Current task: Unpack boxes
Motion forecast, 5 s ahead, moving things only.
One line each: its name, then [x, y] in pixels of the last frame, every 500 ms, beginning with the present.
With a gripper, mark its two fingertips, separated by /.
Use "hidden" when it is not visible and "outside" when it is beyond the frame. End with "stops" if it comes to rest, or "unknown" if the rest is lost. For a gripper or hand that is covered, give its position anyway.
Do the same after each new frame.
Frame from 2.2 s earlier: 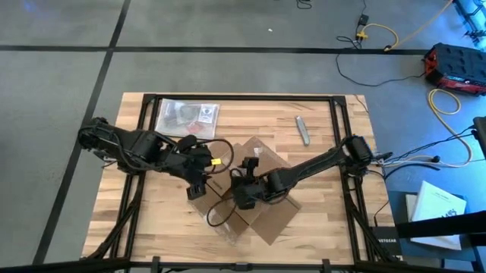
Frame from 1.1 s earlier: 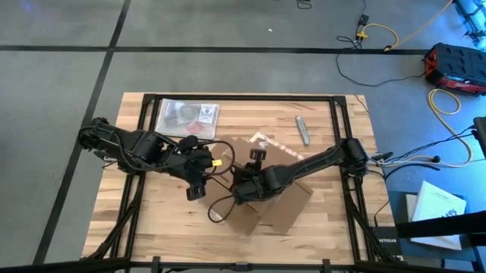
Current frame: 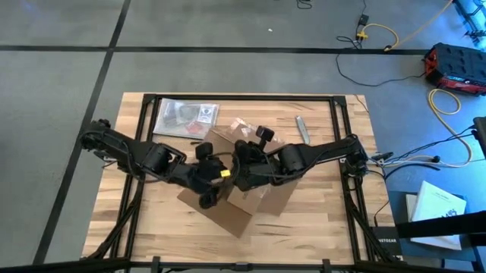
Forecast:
robot's left gripper: [227, 168]/[229, 181] [230, 172]/[231, 179] [222, 185]/[222, 187] [211, 188]/[210, 191] [206, 190]/[201, 208] [212, 198]/[204, 214] [216, 190]/[210, 205] [202, 173]/[199, 183] [202, 176]/[200, 181] [201, 181]/[200, 182] [191, 175]/[191, 175]
robot's right gripper: [239, 147]/[239, 147] [240, 147]/[240, 147] [244, 148]/[244, 148] [246, 147]/[246, 147] [246, 145]/[246, 145] [246, 145]/[246, 145] [246, 147]/[246, 147] [251, 145]/[251, 145] [250, 147]/[250, 147] [251, 147]/[251, 147] [254, 148]/[254, 148]

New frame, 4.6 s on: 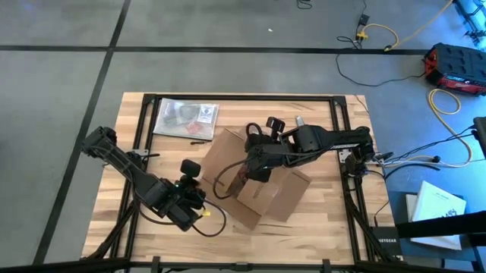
brown cardboard box: [251, 175] [240, 174] [238, 172] [235, 202] [238, 206] [242, 210] [245, 210] [246, 203] [247, 197] stops
red tape dispenser: [242, 178] hidden hidden hidden hidden hidden hidden hidden [248, 200] hidden hidden
short black strap: [199, 143] [199, 143] [199, 143] [209, 148] stops
robot's left gripper: [200, 182]/[200, 182] [191, 175]/[191, 175] [191, 175]/[191, 175] [189, 193]/[189, 193] [191, 195]/[191, 195] [192, 195]/[192, 195] [194, 192]/[194, 192] [199, 186]/[199, 186] [202, 183]/[202, 183] stops
robot's right gripper: [252, 147]/[252, 147] [256, 150]/[256, 150] [253, 170]/[253, 169] [248, 201]/[241, 185] [240, 214]/[232, 199] [243, 217]/[237, 204] [264, 226]/[259, 213] [279, 243]/[274, 227] [284, 252]/[277, 235] [245, 202]/[239, 185] [240, 193]/[232, 179]

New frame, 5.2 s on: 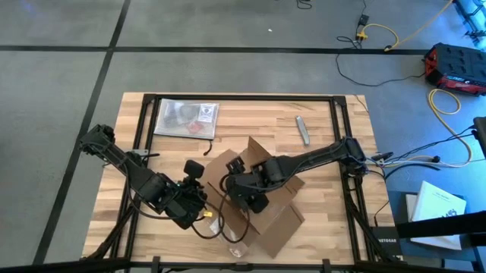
brown cardboard box: [247, 197] [247, 195] [247, 189] [250, 190] [254, 194] [260, 199] [266, 197] [271, 188] [275, 178] [277, 173] [277, 172]
robot's left gripper: [204, 186]/[204, 186] [203, 187]/[203, 187] [203, 187]/[203, 187] [206, 190]/[206, 190] [207, 189]/[207, 189] [212, 190]/[212, 190] [213, 186]/[213, 186] [213, 179]/[213, 179] [213, 163]/[213, 163] [216, 154]/[216, 154] [217, 153]/[217, 153]
robot's right gripper: [240, 193]/[232, 179] [238, 187]/[230, 174] [234, 181]/[229, 173] [227, 170]/[227, 170] [222, 162]/[222, 162] [221, 166]/[221, 166] [220, 169]/[220, 169] [219, 168]/[219, 168] [219, 169]/[219, 169] [220, 171]/[220, 171] [220, 174]/[220, 173]

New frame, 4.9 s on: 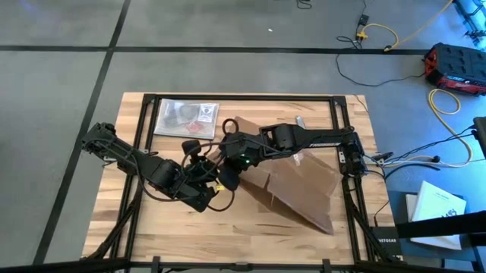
brown cardboard box: [277, 172] [278, 174] [276, 164] [271, 155] [270, 153] [262, 147] [258, 144] [256, 143] [254, 142] [251, 146] [246, 161]
robot's left gripper: [217, 153]/[217, 153] [217, 153]/[218, 153] [218, 153]/[218, 153] [217, 153]/[218, 153] [217, 153]/[218, 153] [217, 154]/[218, 154] [217, 154]/[218, 154] [217, 155]/[217, 155] [214, 152]/[214, 153] [201, 138]/[206, 148] [204, 115]/[209, 123]
robot's right gripper: [220, 173]/[220, 173] [216, 179]/[219, 171] [216, 176]/[221, 158] [225, 171]/[230, 148] [236, 169]/[240, 147] [244, 160]/[250, 136] [251, 161]/[256, 138] [256, 156]/[257, 153] [256, 156]/[256, 156] [257, 158]/[257, 158] [259, 178]/[259, 178]

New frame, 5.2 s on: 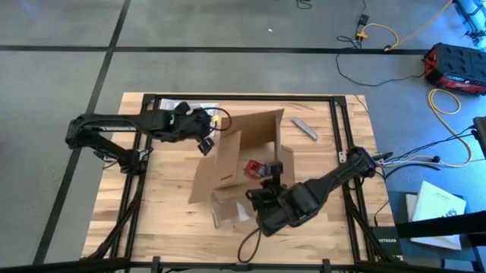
brown cardboard box: [244, 167] [244, 170] [244, 171] [243, 175] [242, 177] [240, 179] [241, 181] [243, 181] [248, 180] [235, 184] [233, 173]
robot's left gripper: [205, 121]/[209, 126] [218, 138]/[218, 138] [226, 150]/[226, 150] [238, 161]/[238, 161] [241, 174]/[241, 174] [241, 177]/[241, 177] [241, 177]/[241, 177] [241, 178]/[241, 178] [239, 183]/[239, 183] stops
robot's right gripper: [261, 183]/[261, 183] [263, 189]/[263, 189] [260, 188]/[260, 188] [251, 183]/[251, 183] [241, 173]/[241, 173] [238, 174]/[238, 172] [239, 179]/[238, 167] [241, 177]/[240, 171] [241, 176]/[241, 174] [233, 177]/[233, 176] [229, 178]/[229, 177]

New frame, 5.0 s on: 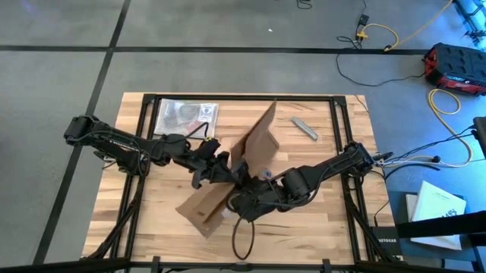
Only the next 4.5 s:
brown cardboard box: [233, 173] [229, 171] [220, 187] [219, 206] [224, 204] stops
red tape dispenser: [261, 174] [261, 174] [263, 178] [270, 183] [272, 184] [273, 183] [274, 183] stops
robot's left gripper: [236, 185]/[236, 185] [236, 183]/[236, 183] [230, 197]/[230, 197] [221, 214]/[221, 214] [223, 202]/[223, 202] [226, 204]/[226, 204] [227, 203]/[227, 203] [218, 186]/[218, 186] [198, 167]/[198, 167] [200, 182]/[200, 182]
robot's right gripper: [229, 178]/[229, 177] [224, 173]/[224, 173] [220, 188]/[220, 188] [214, 208]/[214, 208] [227, 210]/[227, 210] [224, 213]/[221, 209] [229, 217]/[220, 204] [227, 203]/[223, 187] [250, 193]/[253, 176] [262, 210]/[273, 196]

